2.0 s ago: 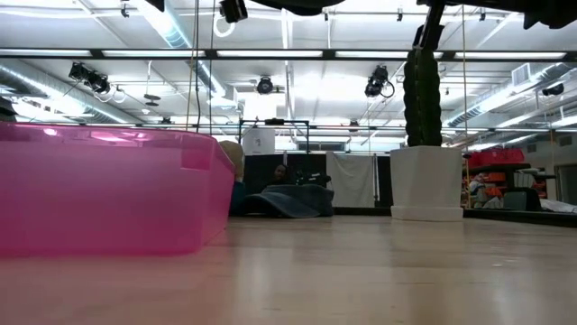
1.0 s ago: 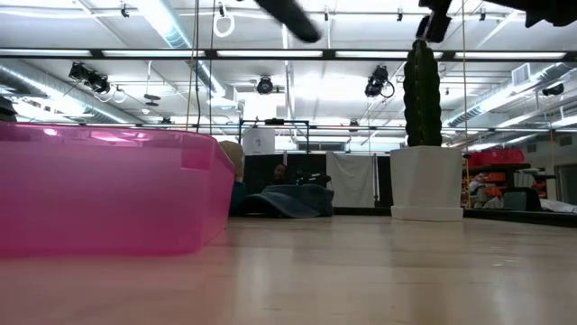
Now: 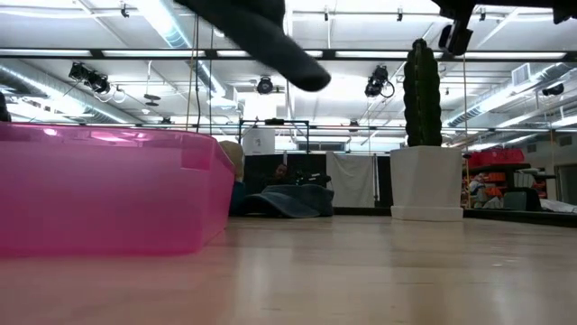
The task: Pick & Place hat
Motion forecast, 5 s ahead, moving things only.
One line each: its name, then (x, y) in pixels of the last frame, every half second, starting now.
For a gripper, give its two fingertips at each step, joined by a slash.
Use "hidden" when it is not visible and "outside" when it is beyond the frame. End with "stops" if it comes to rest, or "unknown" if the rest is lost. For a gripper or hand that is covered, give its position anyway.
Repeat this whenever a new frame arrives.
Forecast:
dark denim cap: (248, 23) (172, 44) (104, 61) (77, 74) (69, 86) (71, 99) (65, 114) (53, 129) (45, 143) (44, 154) (43, 162)
robot's left gripper: outside outside outside outside outside (146, 25)/(151, 21) (124, 49)/(129, 44) (69, 97)/(75, 95) (66, 60)/(72, 57) (14, 81)/(21, 80) (2, 80)/(11, 79)
robot's right gripper: outside outside/(418, 4) outside/(417, 5) outside/(412, 12) (410, 2)/(407, 21) (410, 1)/(407, 21) (409, 2)/(407, 21) (404, 8)/(403, 27) stops

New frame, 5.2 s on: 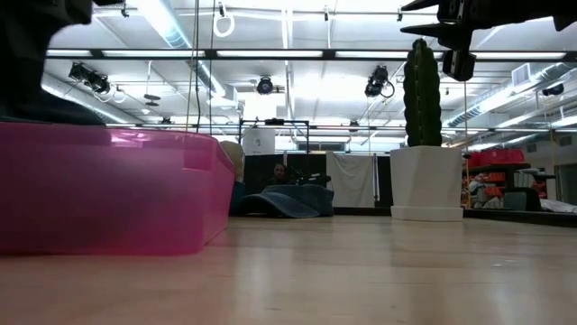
robot's left gripper: (19, 100)/(27, 99) (89, 123)/(96, 122) (37, 120)/(44, 120) outside outside/(15, 122) (11, 49)/(48, 38) outside (270, 23)/(266, 18) (269, 106)/(252, 112) (277, 136)/(263, 147) (284, 172)/(267, 186)
robot's right gripper: (403, 11)/(402, 29) (403, 11)/(402, 29) (403, 11)/(402, 29) (403, 11)/(402, 29) (403, 15)/(403, 33) (404, 11)/(403, 36) outside/(408, 17) outside/(418, 3) outside outside/(411, 5) outside/(406, 11)

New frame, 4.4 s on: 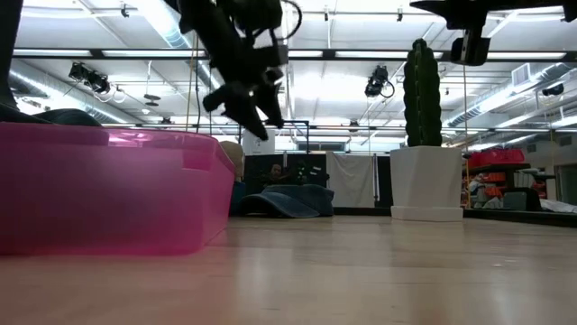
blue denim cap: (285, 200) (285, 200) (285, 200) (283, 194) (281, 184) (286, 145) (315, 59) (336, 20) hidden hidden hidden
robot's left gripper: (282, 125)/(268, 136) (285, 166)/(269, 180) (280, 189)/(264, 205) (284, 190)/(274, 202) (283, 183)/(282, 184) (287, 103)/(287, 103) outside outside outside outside outside
robot's right gripper: outside/(412, 3) outside/(407, 8) outside/(403, 15) outside/(402, 11) outside/(402, 8) outside/(402, 3) outside outside outside outside outside

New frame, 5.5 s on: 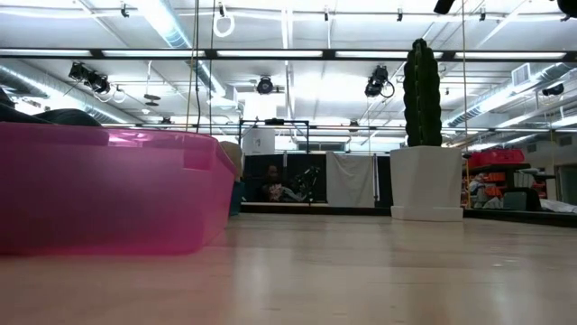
blue denim cap: hidden hidden (394, 24) (370, 51) (343, 67) (334, 77) (330, 82) (332, 86) (331, 85) (336, 67) (345, 40)
robot's left gripper: outside outside outside outside (304, 9)/outside (331, 25)/(335, 8) (337, 32)/(340, 16) (338, 44)/(343, 27) (341, 41)/(343, 36) outside outside
robot's right gripper: outside outside outside outside (359, 3)/(359, 3) (347, 14)/(347, 14) (351, 23)/(351, 23) (352, 23)/(352, 23) (352, 24)/(352, 24) outside/(358, 18) outside/(401, 8)

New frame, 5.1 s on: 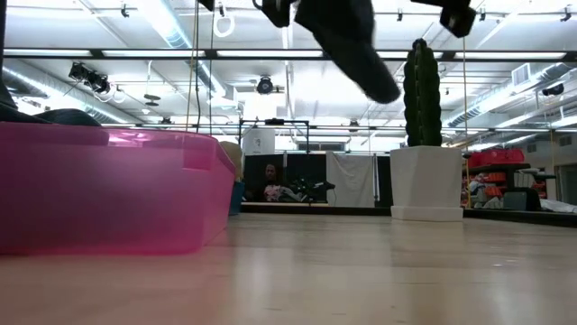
blue denim cap: (347, 34) (341, 25) (230, 36) (135, 45) (113, 68) (93, 82) (108, 94) (109, 103) (83, 115) (71, 123) (66, 126)
robot's left gripper: outside outside outside outside outside outside (112, 6)/(112, 6) (130, 59)/(130, 58) (99, 74)/(99, 74) (84, 110)/(83, 108) (57, 99)/(56, 97)
robot's right gripper: outside/(410, 1) outside/(438, 25) (438, 1)/(435, 26) (422, 5)/(420, 30) (415, 2)/(413, 28) (415, 2)/(413, 27) (414, 1)/(413, 26) (414, 1)/(412, 26) (413, 3)/(411, 27) (413, 8)/(412, 32) (413, 8)/(412, 32)

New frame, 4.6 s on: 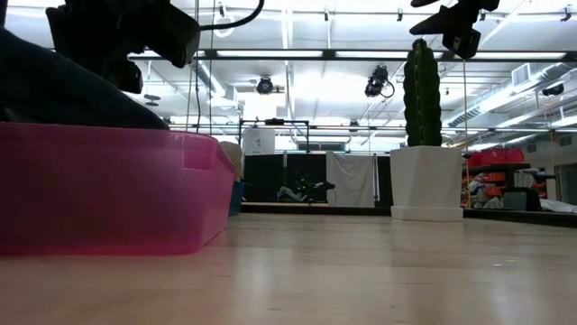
robot's left gripper: (79, 111)/(78, 110) (58, 100)/(57, 98) (63, 131)/(56, 123) (67, 116)/(47, 87) (130, 53)/(106, 15) outside (298, 21)/(298, 21) outside outside (287, 22)/(287, 22) (230, 19)/(230, 19)
robot's right gripper: (413, 8)/(412, 32) (412, 9)/(411, 33) (412, 9)/(411, 33) (412, 9)/(411, 33) (414, 9)/(413, 33) (415, 11)/(415, 36) (429, 14)/(427, 32) (481, 24)/(481, 25) (502, 61)/(502, 61) (509, 58)/(509, 58) (509, 58)/(509, 60)

